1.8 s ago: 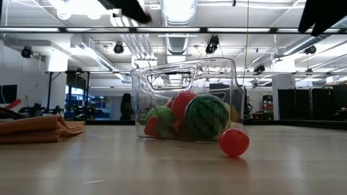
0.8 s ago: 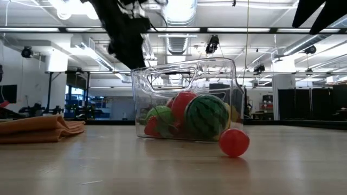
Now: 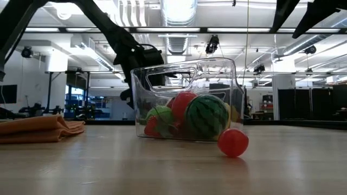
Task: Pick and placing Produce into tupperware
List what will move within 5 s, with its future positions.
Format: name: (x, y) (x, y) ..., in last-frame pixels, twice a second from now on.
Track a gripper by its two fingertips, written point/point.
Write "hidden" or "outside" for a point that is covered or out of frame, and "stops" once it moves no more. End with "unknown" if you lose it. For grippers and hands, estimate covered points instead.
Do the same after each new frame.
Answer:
robot's left gripper: (155, 118)/(148, 120) (159, 119)/(156, 121) (161, 126)/(159, 127) (156, 128)/(155, 128) (157, 107)/(157, 107) (182, 44)/(181, 42) (190, 81)/(190, 80) (185, 87)/(188, 88) (163, 38)/(166, 28) (115, 30)/(117, 7) (68, 43)/(63, 14)
robot's right gripper: (274, 32)/(293, 37) (274, 33)/(293, 38) (277, 35)/(297, 39) (278, 36)/(298, 40) (279, 36)/(298, 40) (280, 36)/(298, 40) (283, 37)/(301, 40) (287, 39)/(304, 41) (263, 8)/(270, 25) (277, 62)/(281, 72) (241, 75)/(262, 94)

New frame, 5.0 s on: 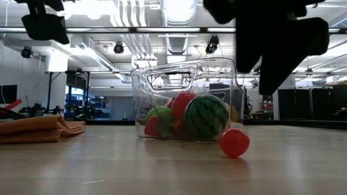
small red toy tomato: (234, 142) (234, 142) (236, 141) (239, 140) (242, 139) hidden hidden hidden hidden hidden hidden
robot's left gripper: (69, 42)/(65, 13) (61, 40)/(48, 10) (59, 42)/(45, 13) (60, 46)/(46, 19) (60, 46)/(46, 19) (64, 46)/(50, 21) (59, 48)/(44, 21) outside outside (71, 6)/outside (72, 3)/outside
robot's right gripper: (244, 73)/(263, 92) (204, 133)/(248, 135) (217, 141)/(249, 136) (231, 149)/(251, 145) (233, 137)/(249, 135) outside/(222, 4) (199, 46)/(218, 48) outside outside/(235, 14) outside/(256, 20) outside/(267, 23)

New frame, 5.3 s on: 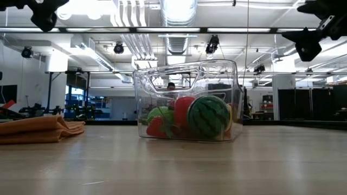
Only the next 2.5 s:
robot's right gripper: (296, 12)/(281, 35) (293, 24)/(283, 43) (279, 53)/(275, 69) (278, 50)/(275, 66) stops

